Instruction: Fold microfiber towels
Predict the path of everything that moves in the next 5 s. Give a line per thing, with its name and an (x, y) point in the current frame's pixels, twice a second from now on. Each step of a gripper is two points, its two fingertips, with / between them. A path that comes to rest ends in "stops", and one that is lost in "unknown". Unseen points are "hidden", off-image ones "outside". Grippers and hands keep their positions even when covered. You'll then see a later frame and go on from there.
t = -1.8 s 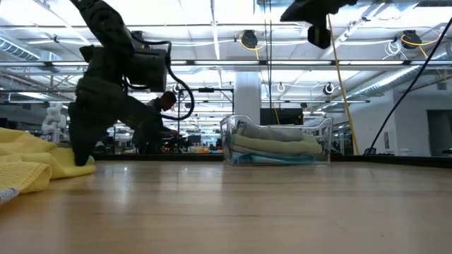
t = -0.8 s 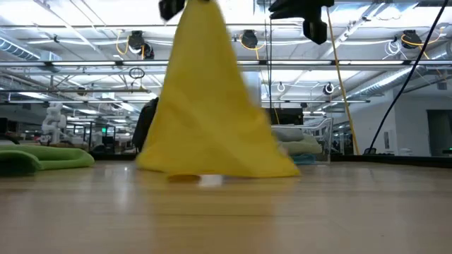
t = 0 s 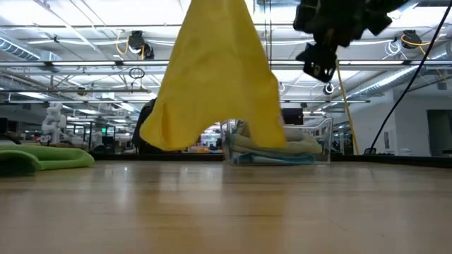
yellow microfiber towel: (216, 83) (223, 85) (232, 81) (266, 96) (301, 108) (281, 104) (276, 105) (277, 107) (272, 109) (267, 110) (266, 111)
robot's left gripper: outside outside outside (202, 22)/(208, 13) outside outside outside (270, 21)/(281, 13) (265, 3)/(265, 2) (235, 23)/(236, 22) (234, 25)/(234, 25)
robot's right gripper: (304, 30)/(299, 55) (281, 72)/(279, 87) (275, 76)/(275, 78) (306, 9)/(306, 10) (287, 12)/(287, 12) (267, 9)/(267, 9) (267, 16)/(267, 16) (268, 18)/(268, 18) (266, 8)/(266, 13) (276, 18)/(277, 43) (312, 90)/(311, 106)

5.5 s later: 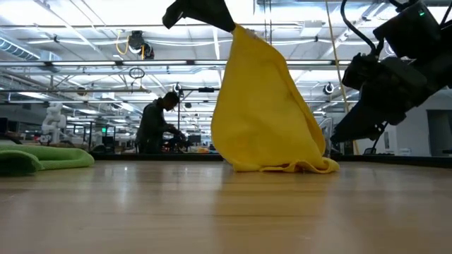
yellow microfiber towel: (266, 113) (266, 113) (266, 113) (279, 93) (210, 87) (298, 104) (267, 112) (247, 104) (250, 98) (292, 79) (293, 58)
robot's left gripper: (234, 28)/(234, 28) (234, 29)/(235, 29) (235, 28)/(235, 28) outside outside outside (198, 9)/(198, 8) outside (187, 0)/outside outside outside
robot's right gripper: (336, 128)/(334, 137) (325, 140)/(325, 147) (320, 149)/(320, 150) (325, 94)/(325, 94) outside outside (331, 36)/(331, 36) outside outside outside outside

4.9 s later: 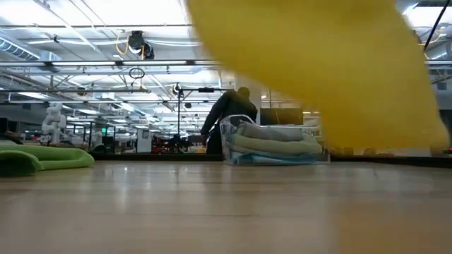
yellow microfiber towel: (338, 64) (117, 34) (268, 97) (180, 55) (254, 128) (247, 140) (246, 140) (245, 139) (244, 143) stops
robot's left gripper: outside outside outside outside outside (176, 52)/(176, 51) (171, 50)/(171, 49) (144, 80)/(143, 79) (130, 87)/(130, 87) (132, 107)/(132, 106) (134, 82)/(134, 82)
robot's right gripper: outside outside outside outside outside (323, 52)/(323, 52) (327, 67)/(327, 67) (348, 74)/(348, 74) (362, 68)/(362, 68) (386, 110)/(386, 110) (380, 106)/(380, 106)

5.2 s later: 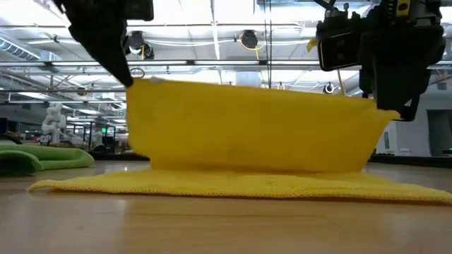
yellow microfiber towel: (246, 147) (241, 160) (237, 173) (242, 176) (247, 179) (247, 179) (247, 179) (248, 179) (246, 179) (239, 180) (237, 180)
robot's left gripper: (130, 85)/(130, 85) (118, 113)/(118, 113) (114, 124)/(113, 124) (99, 119)/(94, 115) (103, 108)/(95, 102) (91, 130)/(70, 122) (89, 138)/(57, 133) (94, 163)/(61, 169) (84, 181)/(59, 187) (69, 184)/(63, 185) (65, 184)/(64, 185)
robot's right gripper: (387, 108)/(387, 108) (409, 110)/(409, 110) (424, 116)/(420, 125) outside/(451, 124) (414, 73)/(410, 89) (429, 88)/(411, 103) (390, 102)/(371, 117) (345, 91)/(344, 106) (338, 80)/(336, 94) (409, 133)/(392, 145) (400, 166)/(392, 171)

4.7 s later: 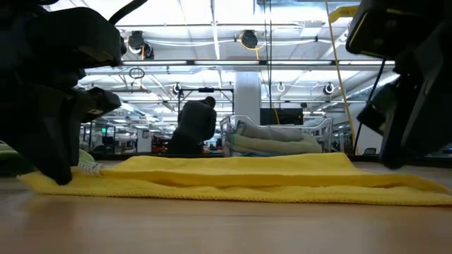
yellow microfiber towel: (237, 180) (237, 180) (236, 180) (237, 180) (240, 182) (234, 181) (228, 180) (214, 176) (196, 165) (183, 159) (174, 154)
robot's left gripper: (67, 184)/(63, 185) (64, 185)/(58, 186) (65, 185)/(55, 186) (67, 184)/(57, 186) (69, 184)/(59, 185) (61, 180)/(51, 180) (57, 177)/(47, 176) (64, 125)/(64, 125) (71, 89)/(69, 88) (92, 52)/(91, 50) outside
robot's right gripper: (407, 148)/(391, 158) (399, 165)/(390, 170) (392, 153)/(381, 160) (380, 168)/(369, 172) (383, 187)/(382, 187) (421, 166)/(411, 171) (405, 165)/(388, 171) (419, 162)/(404, 170) (421, 166)/(399, 176) (404, 149)/(384, 161) (323, 102)/(315, 122)

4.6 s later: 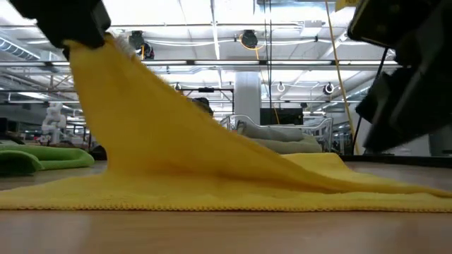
yellow microfiber towel: (181, 158) (173, 154) (186, 162) (215, 180) (226, 187) (227, 188) (228, 189) (231, 190) (231, 190) (227, 190) (226, 190)
robot's left gripper: (96, 48)/(95, 46) outside (48, 73)/(36, 63) (9, 95)/outside outside outside outside outside outside (30, 102)/(14, 92) (95, 98)/(93, 82)
robot's right gripper: (394, 133)/(375, 148) (323, 110)/(318, 129) (321, 122)/(319, 139) outside/(424, 156) outside/(438, 180) outside outside/(441, 96) outside/(446, 201) outside (447, 117)/(447, 117) (394, 81)/(394, 86)

